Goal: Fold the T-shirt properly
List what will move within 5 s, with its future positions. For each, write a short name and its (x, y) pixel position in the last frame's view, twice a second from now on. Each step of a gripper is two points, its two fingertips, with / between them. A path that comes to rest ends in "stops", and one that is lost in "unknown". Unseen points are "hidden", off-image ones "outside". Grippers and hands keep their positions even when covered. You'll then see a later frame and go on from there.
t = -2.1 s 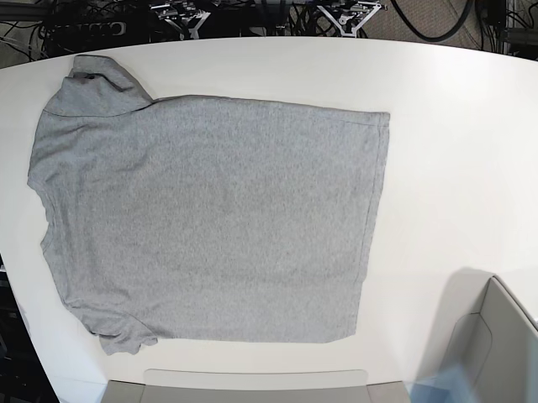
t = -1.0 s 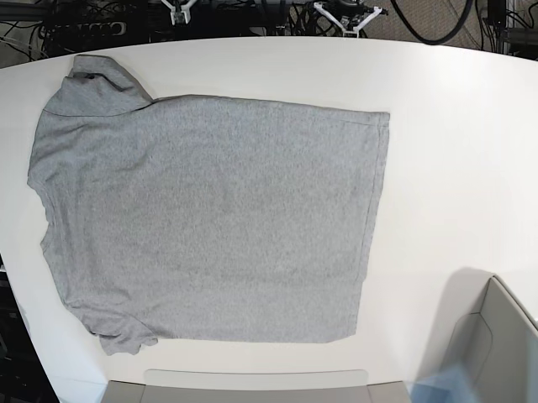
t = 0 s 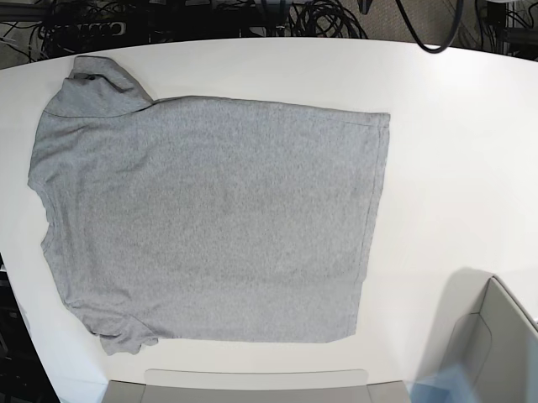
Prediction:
grey T-shirt: (202, 212) (202, 212) (202, 212) (202, 212) (202, 212) (202, 212) (202, 212) (202, 212) (208, 202) (239, 181) (239, 202)
robot's left gripper: (365, 6)/(364, 6) (384, 46)/(369, 44) (382, 51)/(366, 50) (383, 55)/(367, 54) (393, 83)/(374, 83) (404, 114)/(391, 120) (382, 113)/(370, 120) (359, 123)/(351, 129) (373, 101)/(372, 101) (406, 83)/(405, 83) (403, 122)/(402, 123)
robot's right gripper: outside (113, 20)/(98, 17) (65, 72)/(52, 66) (83, 83)/(72, 76) (108, 85)/(96, 80) (110, 83)/(98, 77) (110, 82)/(98, 77) (121, 82)/(109, 78) (88, 75)/(87, 74) (92, 75)/(91, 74) (71, 127)/(69, 126)

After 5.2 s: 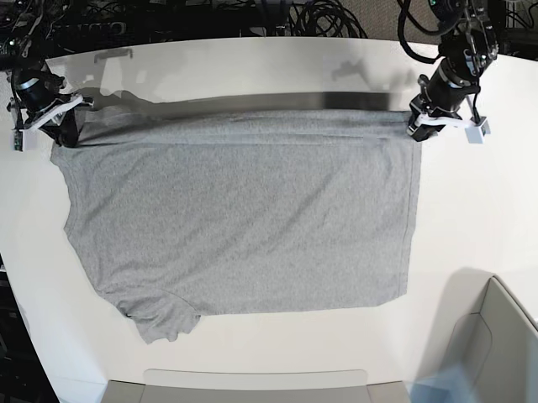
grey T-shirt: (239, 211) (239, 220) (239, 224) (239, 225) (239, 225) (239, 225) (239, 225) (239, 226) (237, 225) (240, 210) (258, 183)
robot's left gripper: (407, 132)/(406, 133) (406, 164)/(405, 165) (401, 184)/(401, 185) (407, 191)/(398, 199) (421, 186)/(411, 193) (426, 144)/(414, 153) (413, 142)/(401, 150) (400, 153)/(397, 156) (405, 148)/(403, 150) (409, 125)/(407, 126) (423, 93)/(422, 93)
robot's right gripper: (68, 142)/(67, 142) (87, 179)/(85, 180) (97, 203)/(95, 203) (119, 211)/(101, 212) (82, 212)/(60, 211) (80, 150)/(60, 147) (86, 143)/(66, 140) (91, 145)/(79, 144) (72, 152)/(65, 151) (72, 138)/(65, 138) (95, 102)/(87, 103)

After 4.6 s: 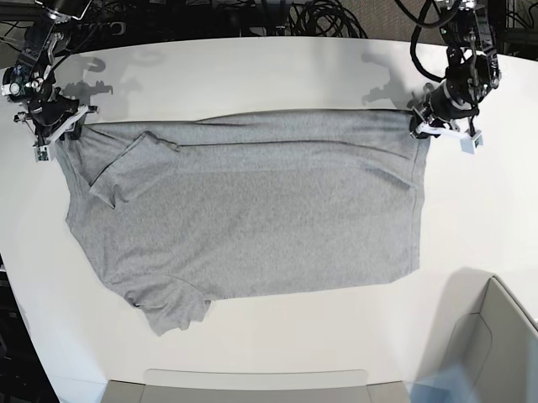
grey T-shirt: (241, 207) (262, 177) (271, 162) (273, 156) (275, 151) (275, 151) (273, 150) (272, 147) (271, 143) stops
robot's left gripper: (411, 117)/(409, 118) (429, 88)/(428, 89) (444, 64)/(443, 65) (452, 64)/(450, 65) (449, 62)/(437, 65) (440, 103)/(434, 105) (432, 140)/(432, 140) (426, 135)/(426, 136) (421, 138)/(421, 138) (417, 143)/(417, 143) (414, 152)/(414, 152)
robot's right gripper: (76, 131)/(69, 131) (97, 95)/(90, 96) (113, 68)/(106, 70) (113, 64)/(105, 65) (101, 69)/(82, 74) (62, 145)/(42, 147) (133, 221)/(115, 228) (173, 208)/(156, 215) (151, 171)/(133, 178) (118, 240)/(98, 247) (149, 239)/(127, 248)

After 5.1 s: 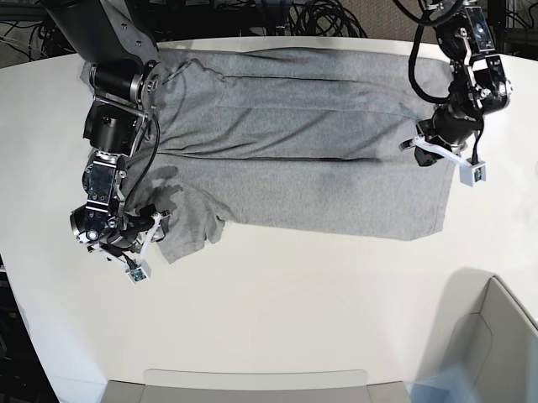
robot's left gripper: (413, 152)/(413, 152) (416, 167)/(412, 168) (452, 218)/(439, 216) (439, 209)/(427, 205) (430, 216)/(416, 212) (415, 218)/(409, 216) (420, 222)/(419, 221) (422, 237)/(421, 237) (421, 226)/(420, 226) stops
robot's right gripper: (154, 236)/(132, 244) (172, 232)/(151, 239) (171, 232)/(150, 238) (171, 232)/(150, 238) (172, 231)/(150, 238) (168, 233)/(153, 238) (159, 271)/(156, 272) (173, 289)/(170, 290) (171, 265)/(149, 268) (165, 252)/(144, 255) (173, 247)/(153, 250)

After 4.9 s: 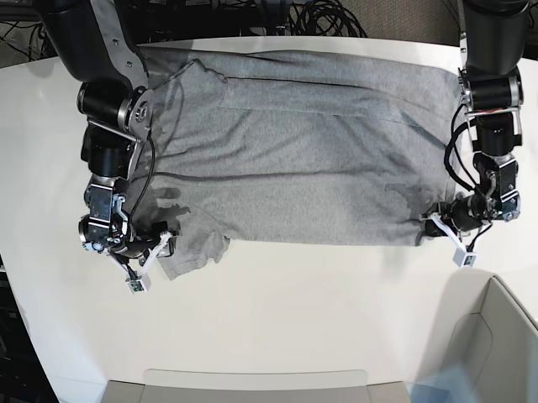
grey T-shirt: (272, 149) (272, 149) (271, 153) (270, 161) (269, 157) (270, 147) (271, 139) (272, 131) (272, 126) (273, 122) (273, 119)
robot's left gripper: (420, 226)/(419, 226) (420, 226)/(419, 225) (421, 228)/(419, 228) (435, 236)/(434, 236) (447, 212)/(445, 212) (448, 207)/(446, 206) (445, 195)/(443, 194) (441, 177)/(440, 177) (443, 174)/(441, 173) (456, 158)/(454, 157) (454, 136)/(452, 135)
robot's right gripper: (168, 245)/(147, 248) (174, 250)/(171, 251) (174, 285)/(173, 286) (170, 289)/(169, 289) (178, 273)/(177, 274) (163, 264)/(161, 265) (135, 234)/(133, 234) (123, 206)/(122, 206) (107, 191)/(106, 192) (110, 163)/(109, 164) (112, 132)/(111, 133)

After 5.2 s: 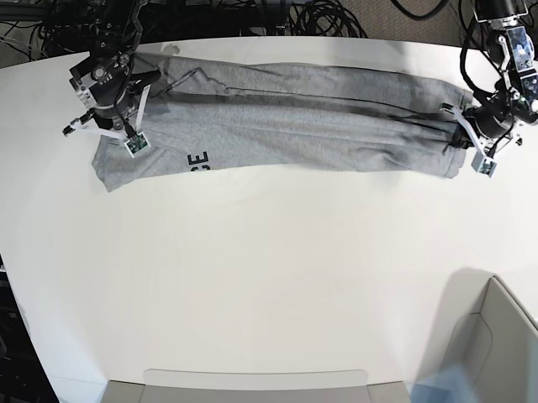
grey T-shirt: (273, 118) (273, 116) (272, 115) (271, 115) (271, 115) (276, 121) (284, 129) (291, 137) (281, 135) (271, 133) (263, 132)
robot's left gripper: (453, 133)/(452, 132) (459, 126)/(446, 118) (473, 132)/(454, 124) (478, 128)/(457, 121) (458, 115)/(438, 108) (431, 120)/(413, 113) (434, 131)/(431, 131) (471, 141)/(468, 141) (480, 156)/(477, 155) (453, 142)/(450, 141) (366, 141)/(363, 139)
robot's right gripper: (116, 118)/(114, 118) (115, 111)/(114, 112) (129, 101)/(107, 112) (114, 105)/(87, 115) (115, 105)/(88, 115) (114, 105)/(87, 115) (114, 107)/(87, 117) (115, 111)/(87, 120) (114, 116)/(87, 126) stops

